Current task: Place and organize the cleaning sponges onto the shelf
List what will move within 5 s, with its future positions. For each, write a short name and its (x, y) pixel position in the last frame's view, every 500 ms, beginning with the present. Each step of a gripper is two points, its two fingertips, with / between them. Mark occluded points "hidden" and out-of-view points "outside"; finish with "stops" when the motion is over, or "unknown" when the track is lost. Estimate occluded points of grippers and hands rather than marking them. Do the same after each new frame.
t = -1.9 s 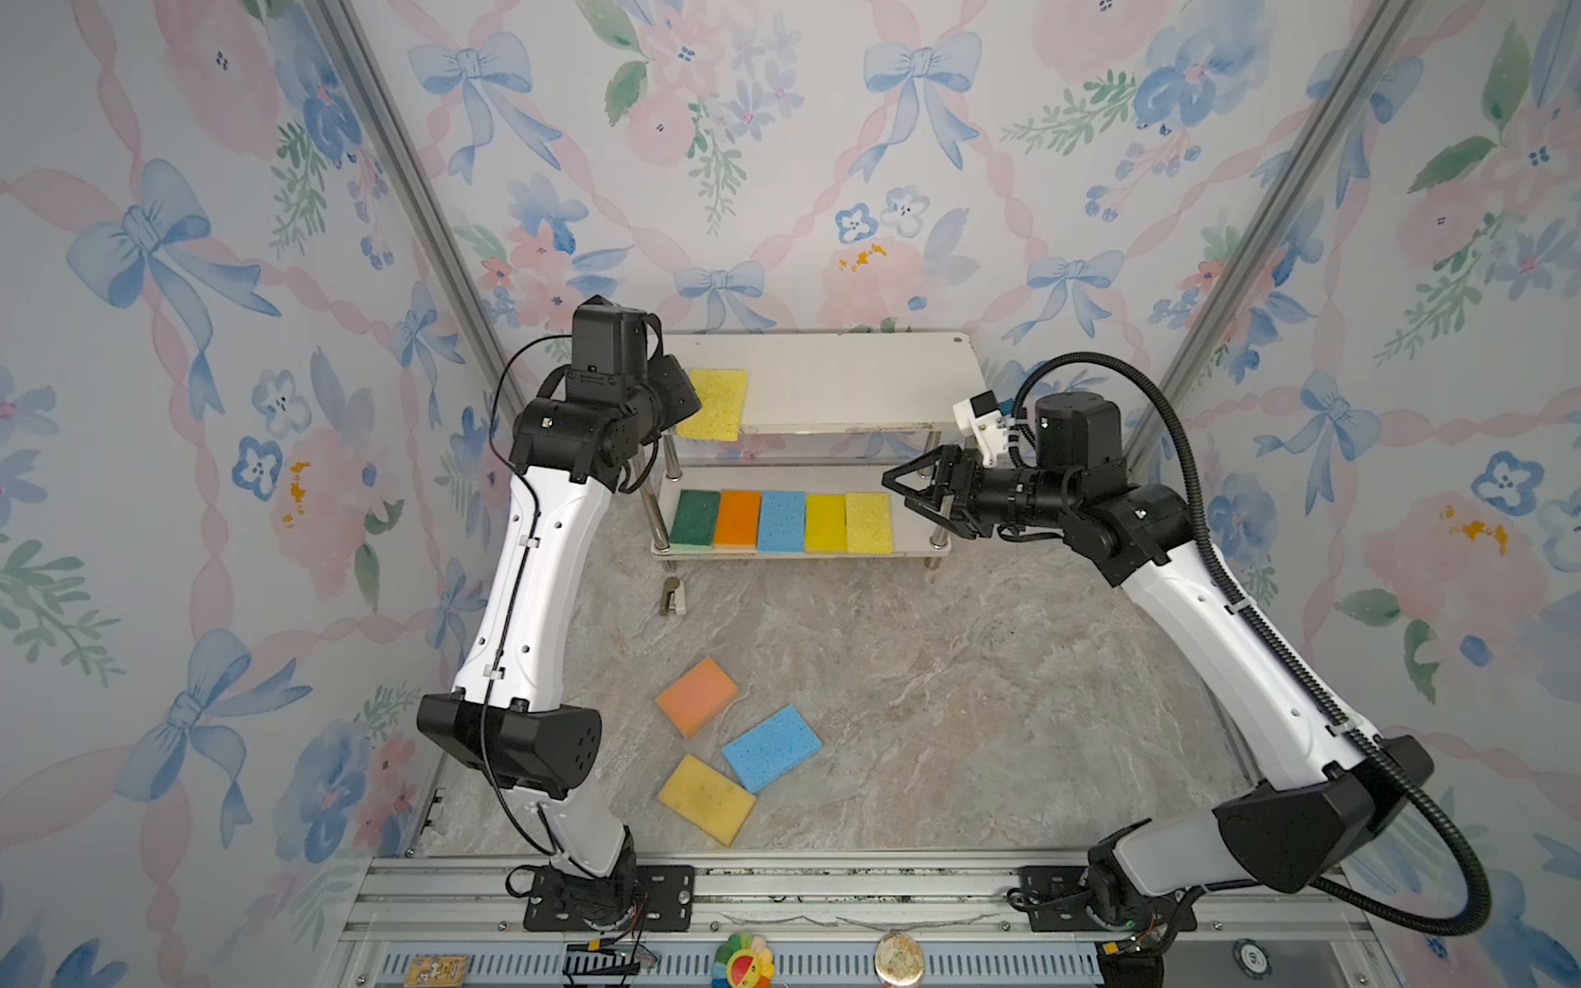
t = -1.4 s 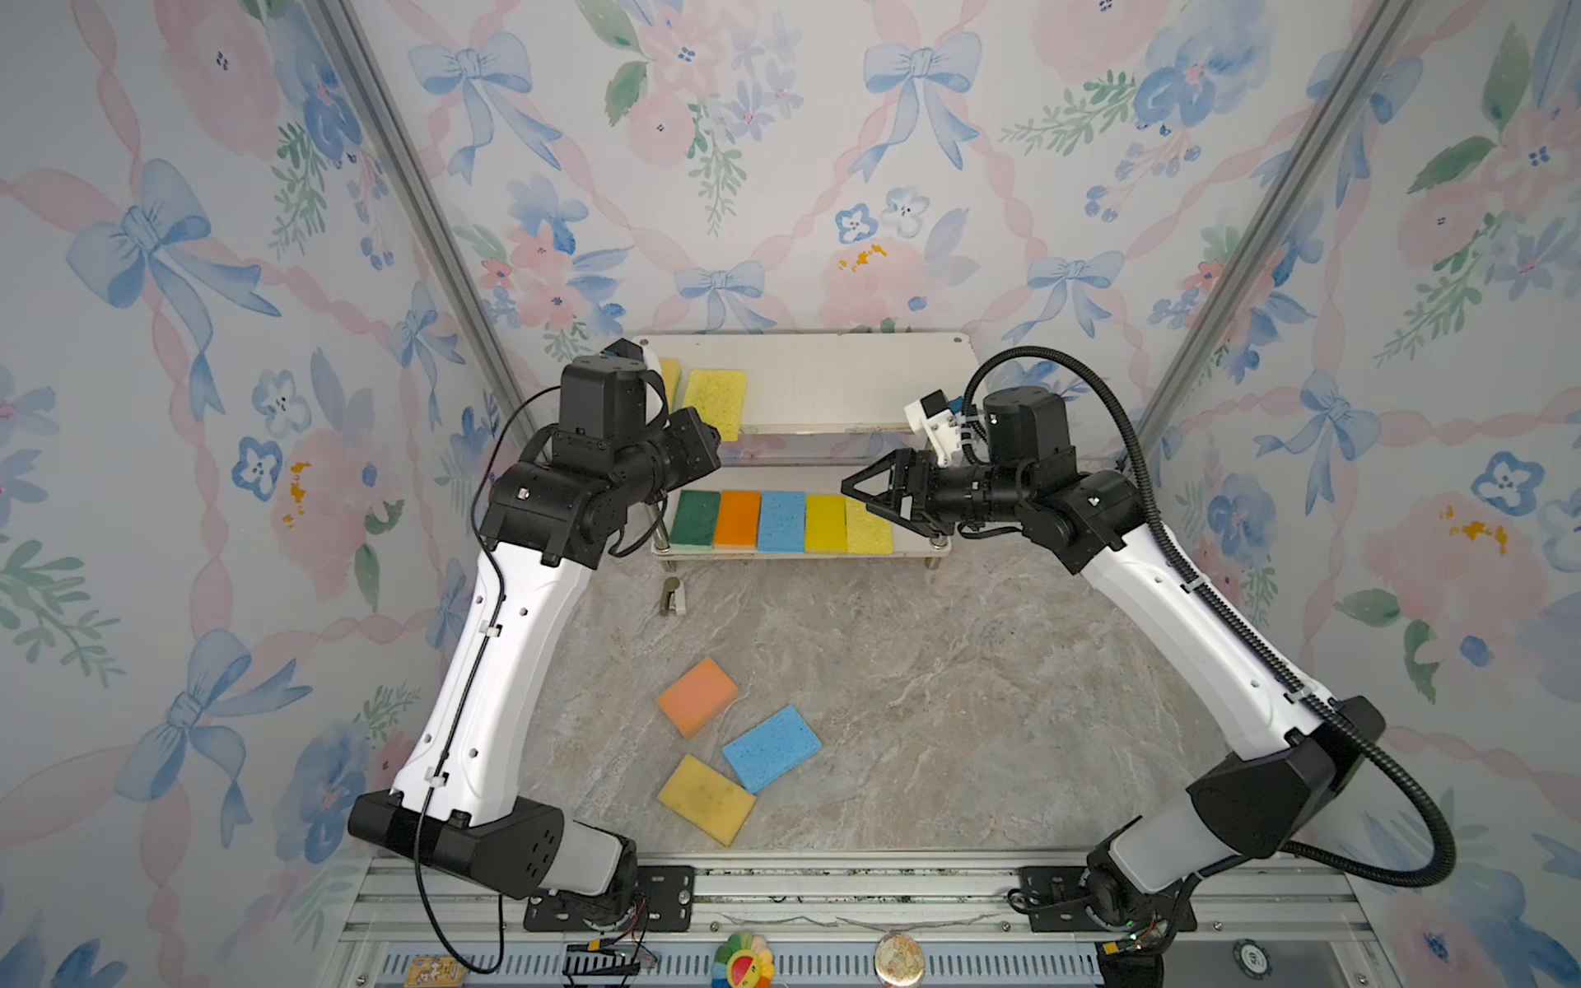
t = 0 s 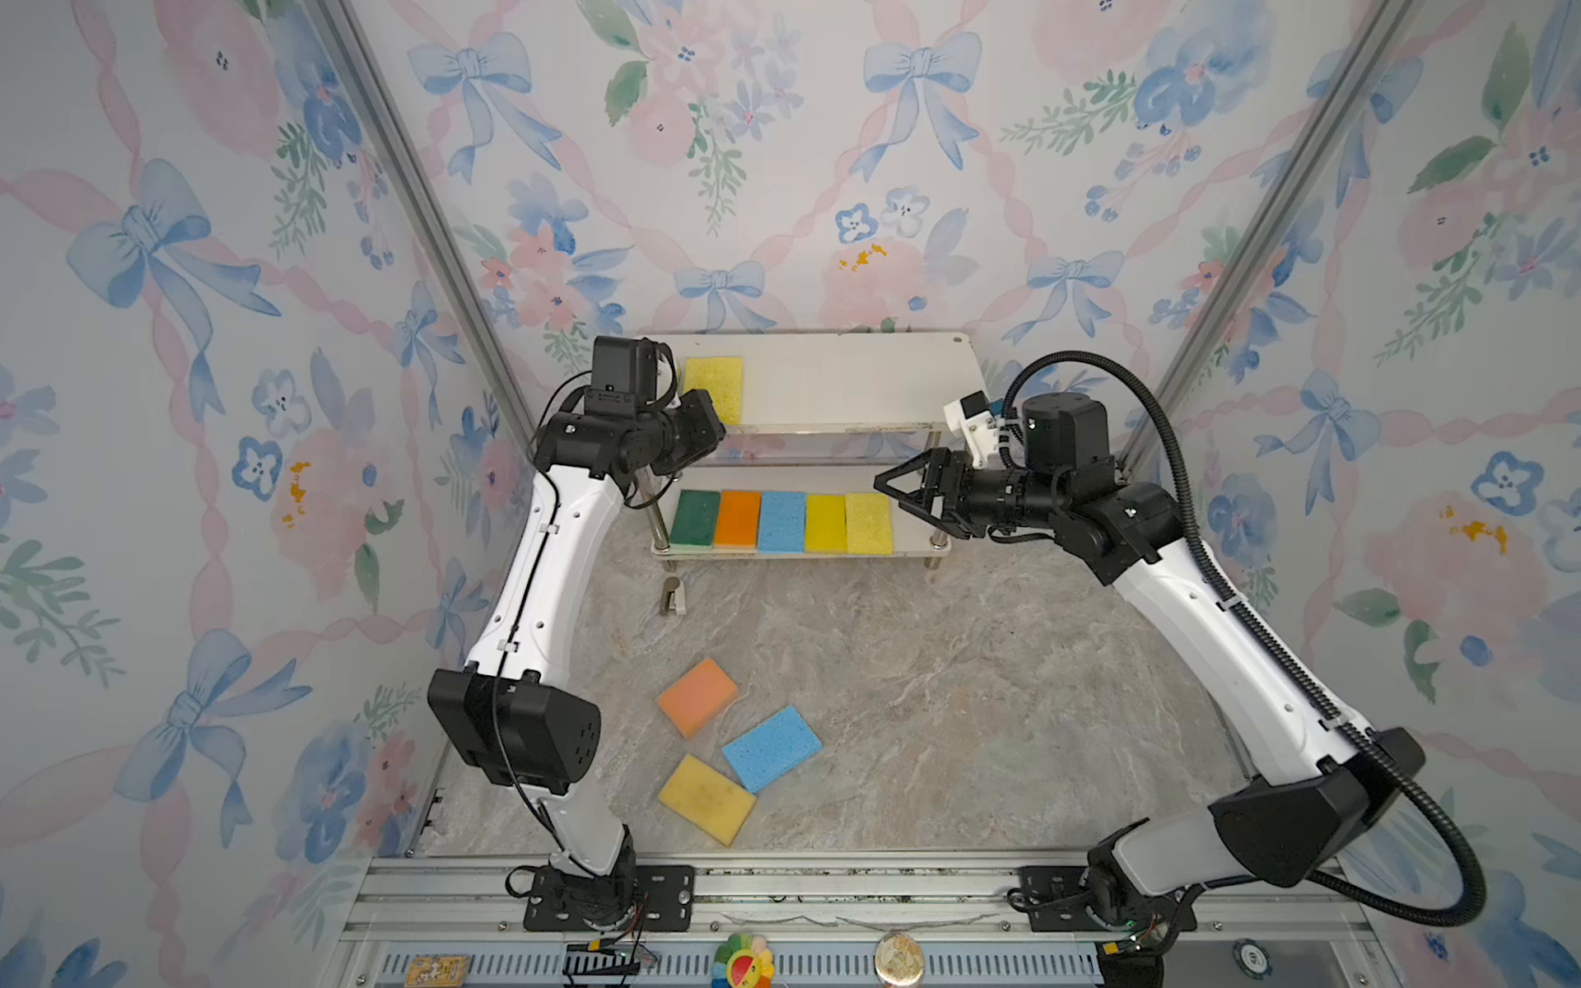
blue sponge: (771, 748) (771, 748) (771, 748) (771, 748) (770, 746) (766, 739) (766, 739) (770, 731) (791, 706) (823, 649) (832, 615)
robot's left gripper: (722, 427)/(723, 427) (730, 481)/(730, 481) (686, 665)/(712, 647) (685, 659)/(714, 639) (686, 659)/(714, 639) (680, 660)/(707, 640) (679, 662)/(706, 641) (677, 660)/(706, 639) (675, 660)/(705, 638) (726, 637)/(757, 611) (785, 602)/(807, 581)
robot's right gripper: (878, 481)/(901, 500) (875, 488)/(899, 508) (826, 624)/(859, 641) (786, 749)/(826, 758) (782, 769)/(825, 780) (778, 689)/(816, 711) (786, 723)/(827, 736) (780, 711)/(807, 724) (798, 705)/(799, 705) (870, 600)/(871, 601) (861, 585)/(861, 585)

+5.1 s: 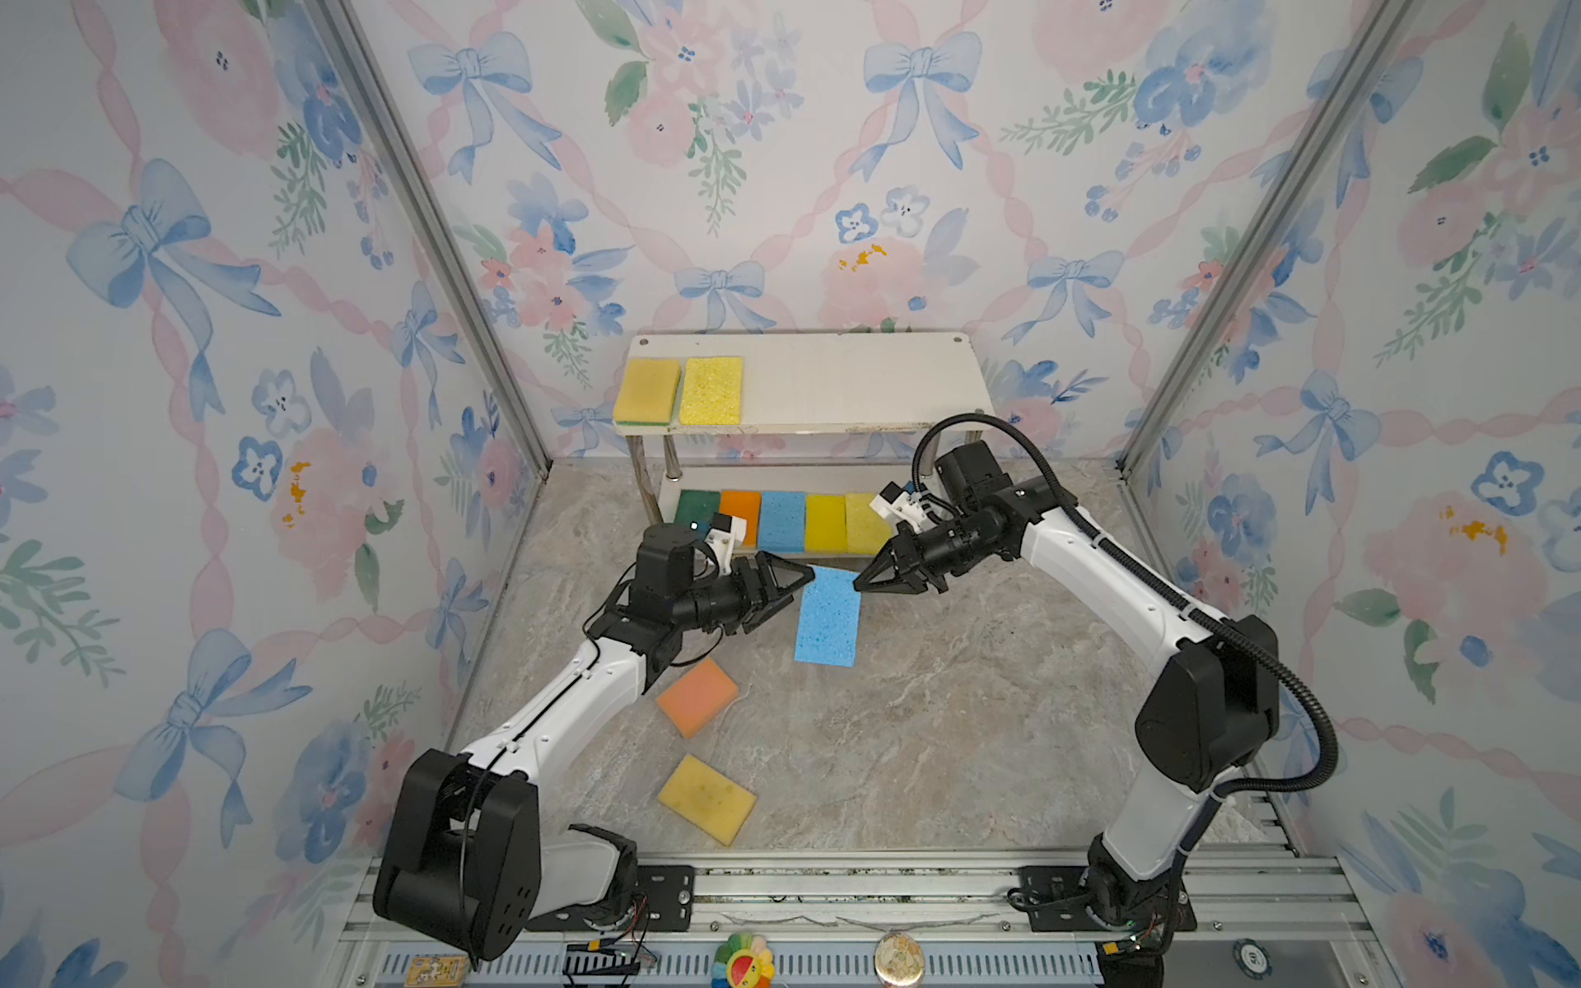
blue sponge: (827, 617) (821, 613) (810, 587) (798, 578) (791, 580) (794, 578) (811, 497) (805, 399) (799, 383) (781, 393) (781, 393)
robot's left gripper: (791, 595)/(810, 574) (812, 581)/(813, 579) (795, 557)/(795, 556) (782, 546)/(783, 545) (777, 549)/(778, 548) (759, 563)/(773, 535) (709, 575)/(731, 540) (703, 615)/(729, 580) (701, 626)/(727, 590) (698, 629)/(723, 592) (746, 552)/(775, 523)
robot's right gripper: (856, 587)/(856, 588) (840, 580)/(847, 586) (828, 595)/(851, 609) (819, 605)/(835, 614) (810, 611)/(819, 615) (818, 610)/(819, 610) (849, 510)/(850, 510) (828, 437)/(829, 437) (816, 414)/(817, 415) (800, 405)/(810, 414) (850, 423)/(872, 439)

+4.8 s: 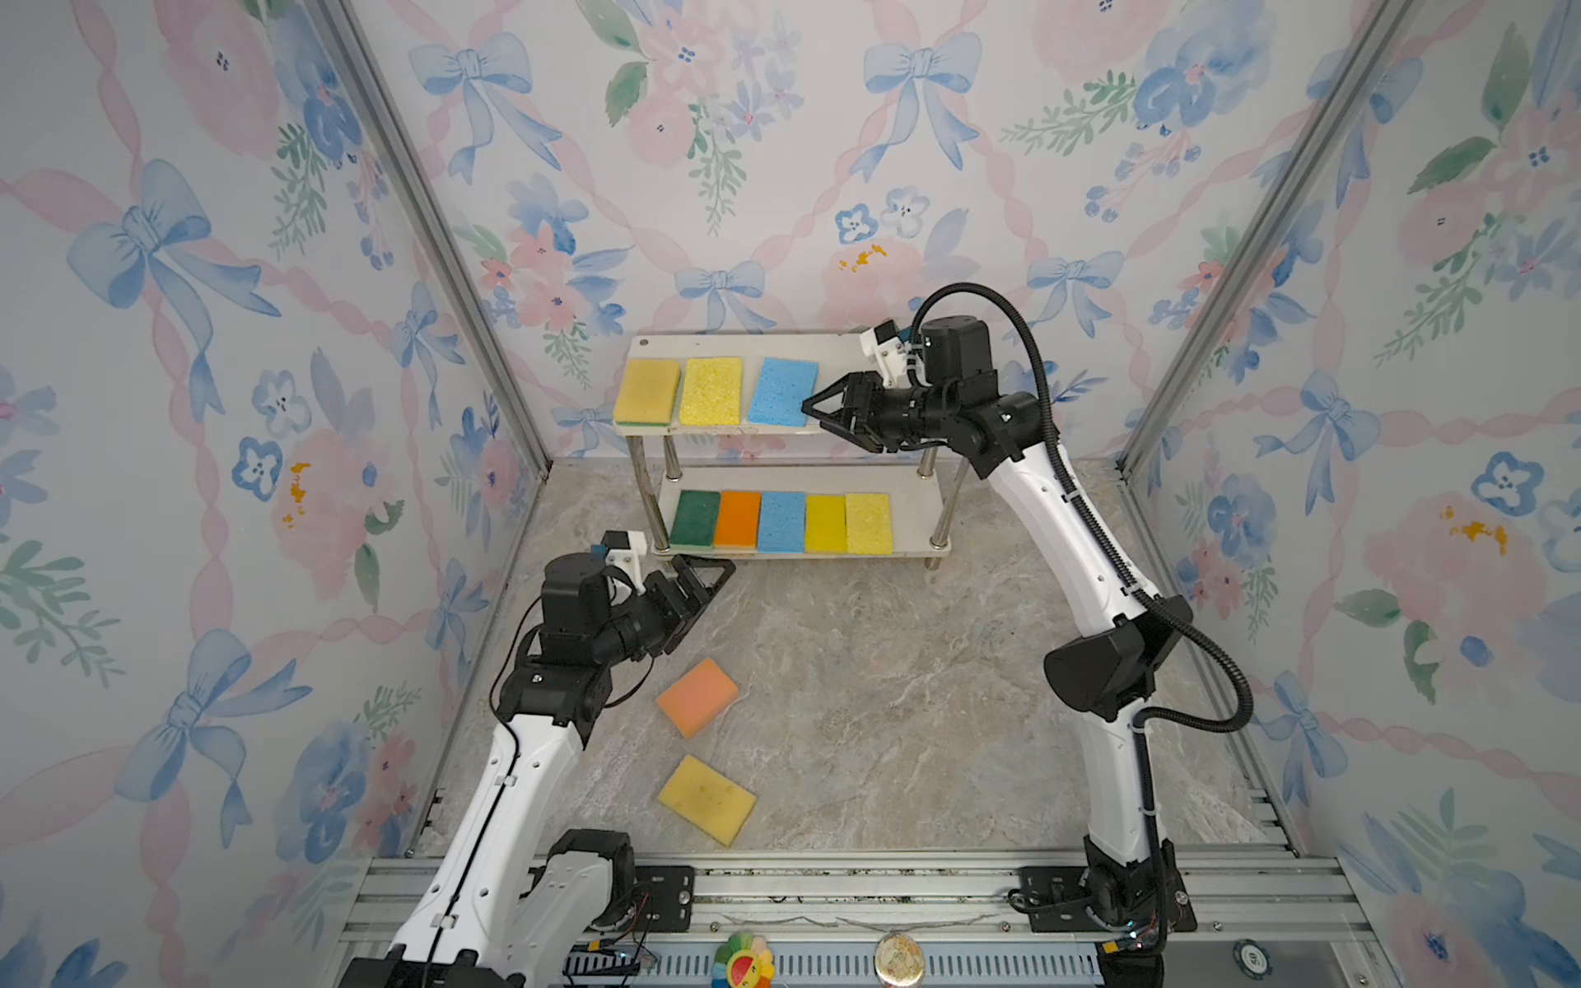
robot's left gripper: (705, 600)/(732, 566) (787, 448)/(819, 416) (826, 376)/(855, 340) (819, 375)/(848, 337) (812, 371)/(840, 331) (878, 341)/(884, 333) (877, 356)/(879, 353) (863, 348)/(865, 344) (849, 342)/(851, 339) (847, 335)/(849, 332) (877, 343)/(880, 339)
robot's right gripper: (806, 404)/(824, 419) (946, 454)/(967, 471) (949, 485)/(971, 503) (950, 485)/(972, 502) (948, 485)/(970, 502) (946, 487)/(967, 504) (951, 491)/(972, 508) stops

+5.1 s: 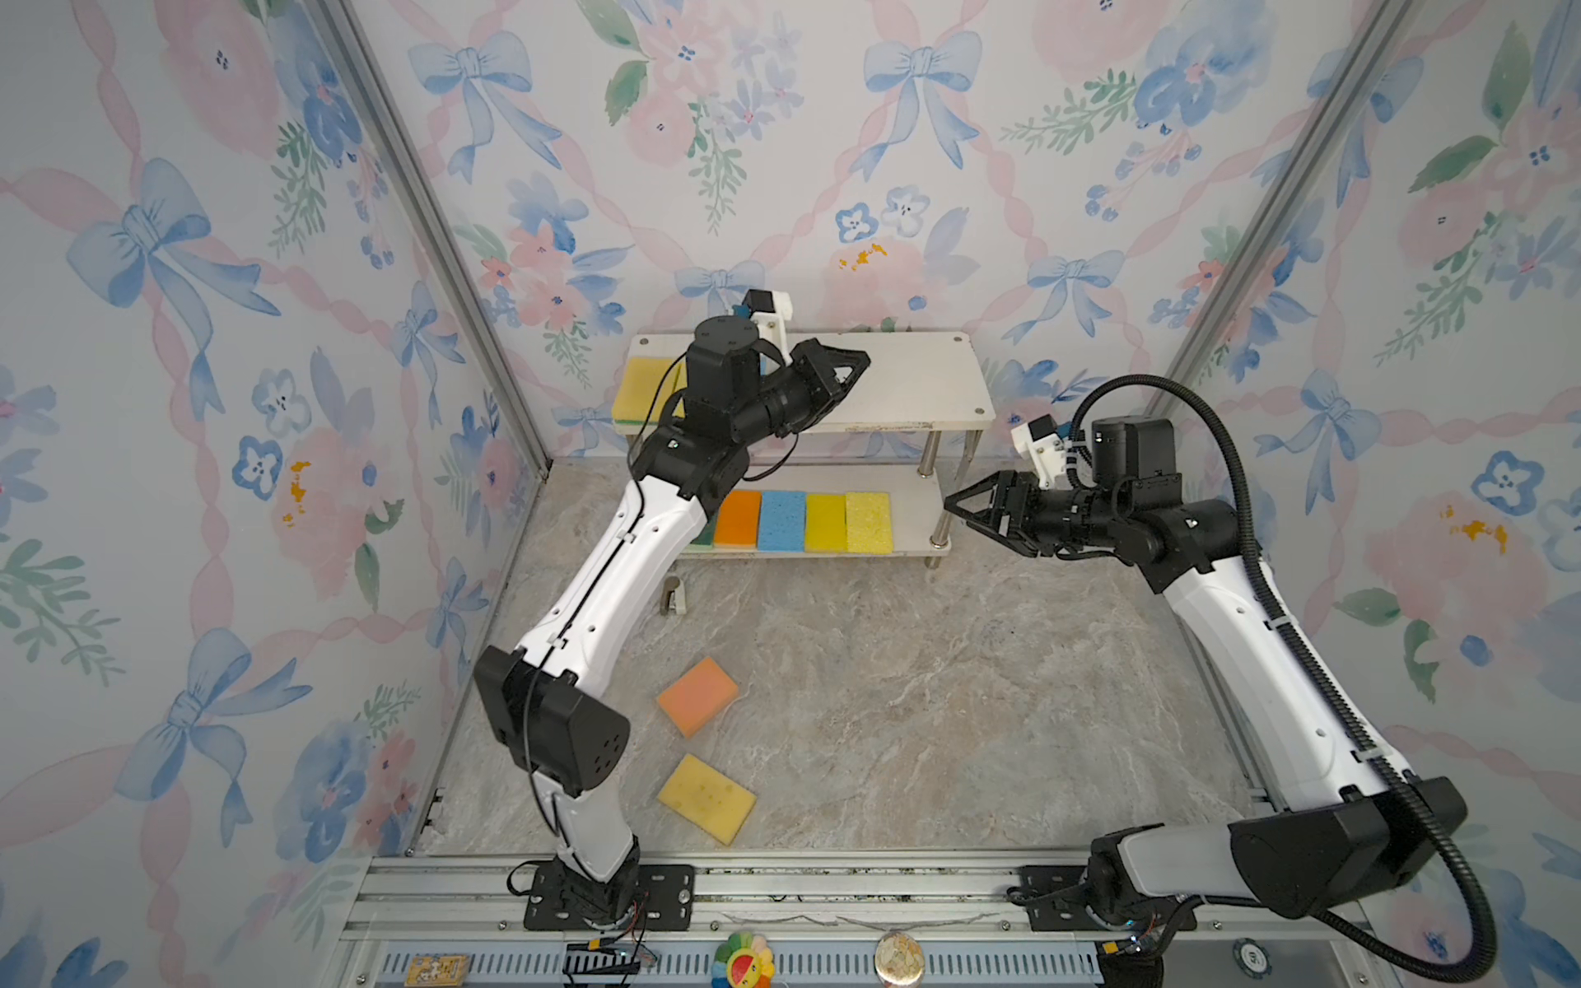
pale orange sponge: (697, 694) (697, 694) (697, 694) (697, 694) (697, 694) (697, 694) (724, 686) (830, 660) (868, 654) (859, 650) (857, 639)
robot's left gripper: (862, 366)/(866, 362) (727, 598)/(744, 586) (671, 662)/(715, 630) (658, 664)/(705, 633) (650, 658)/(698, 628) (649, 658)/(698, 628) (657, 658)/(707, 630) (736, 660)/(778, 636) (816, 624)/(842, 604) (827, 628)/(848, 612) (842, 618)/(846, 614)
robot's right gripper: (947, 503)/(968, 520) (898, 580)/(925, 590) (763, 683)/(807, 704) (721, 702)/(764, 733) (704, 696)/(742, 724) (704, 690)/(729, 707) (727, 687)/(733, 690) (846, 646)/(853, 646) (878, 645)/(884, 645) (867, 645)/(873, 644) (864, 645)/(875, 644)

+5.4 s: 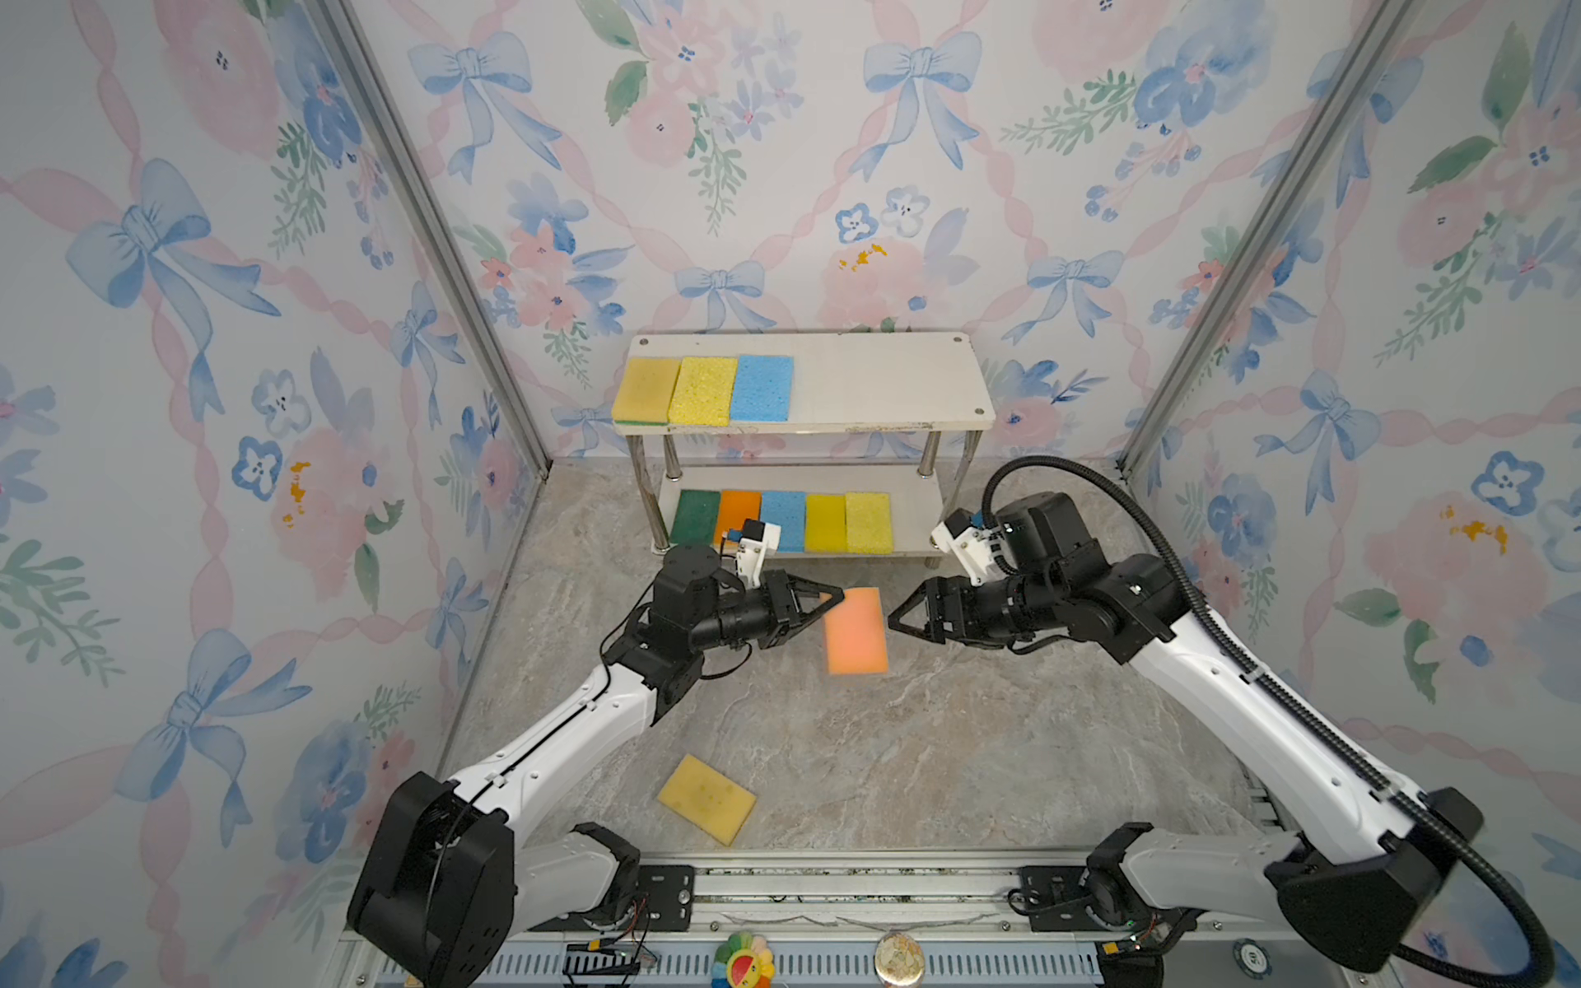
pale orange sponge: (855, 630) (845, 613) (835, 595) (835, 595) (849, 590) (881, 515) (855, 421) (823, 386) (819, 380) stops
robot's left gripper: (837, 599)/(839, 596) (828, 581)/(830, 578) (811, 569)/(812, 566) (813, 570)/(814, 568) (804, 571)/(810, 557) (754, 555)/(777, 529) (736, 620)/(764, 591) (733, 639)/(760, 608) stops
robot's right gripper: (890, 622)/(928, 628) (857, 630)/(899, 644) (842, 625)/(874, 637) (842, 620)/(862, 628) (852, 618)/(856, 619) (916, 567)/(919, 569) (866, 435)/(870, 438) (844, 407)/(847, 410) (835, 396)/(842, 404) stops

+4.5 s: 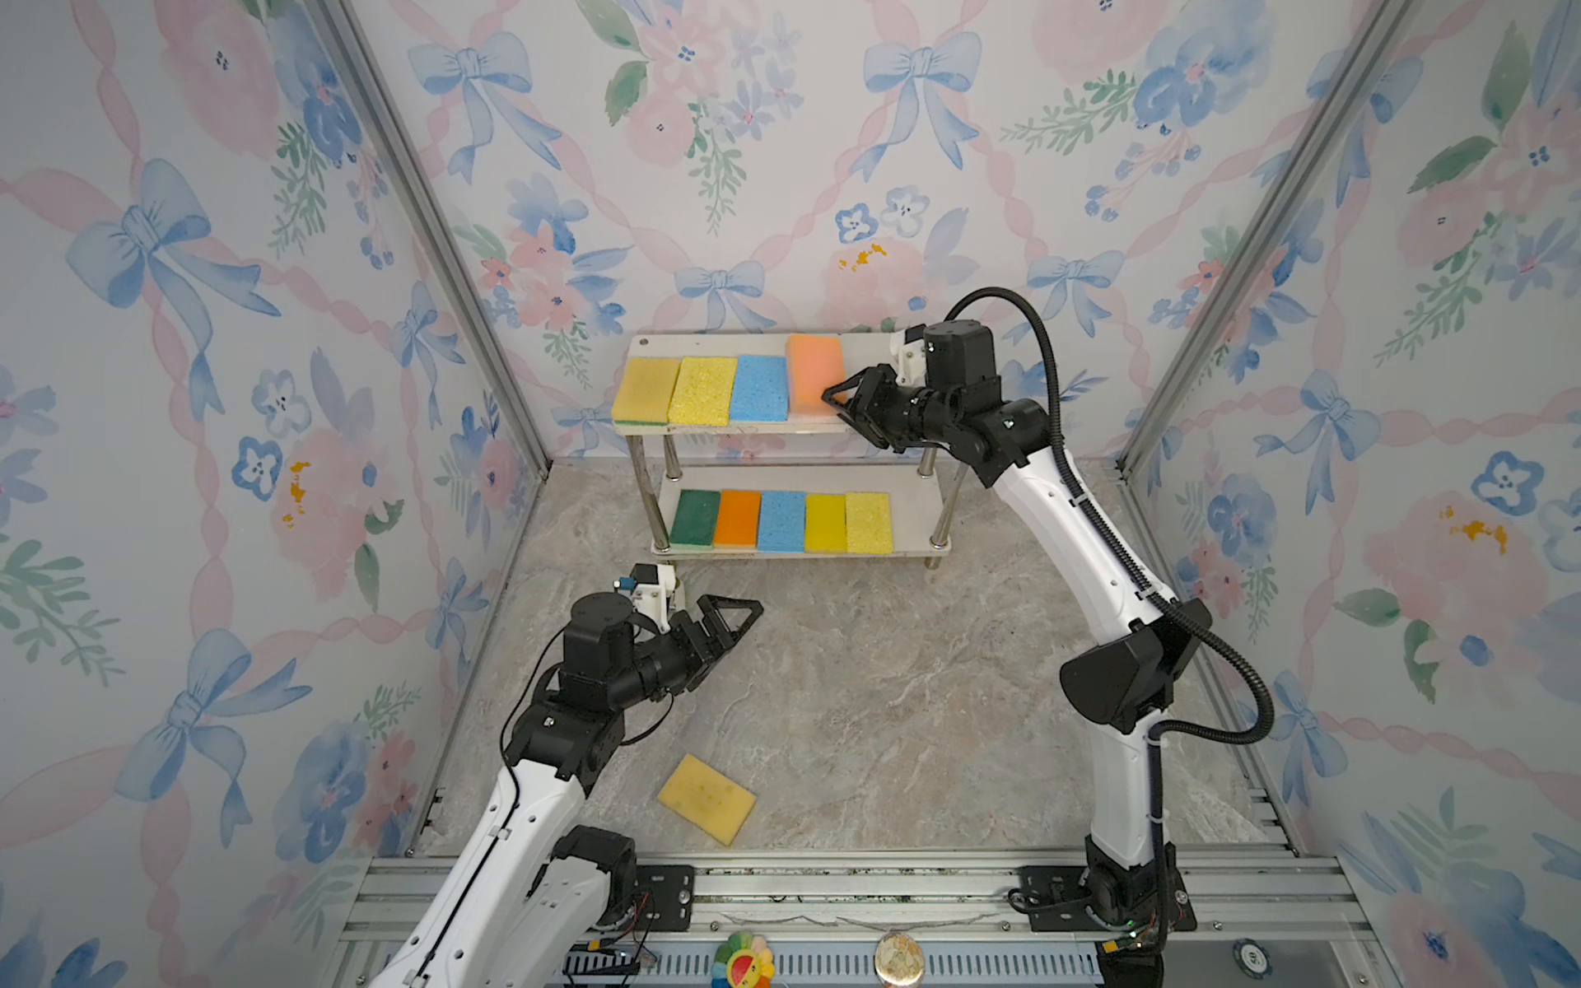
robot's right gripper: (823, 395)/(838, 411) (825, 396)/(844, 416) (835, 379)/(857, 393) (827, 395)/(842, 406) (835, 401)/(841, 405) (855, 384)/(861, 389) (852, 382)/(868, 394) (844, 383)/(865, 399) (833, 388)/(854, 405) (830, 395)/(851, 411) (848, 414)/(870, 428)

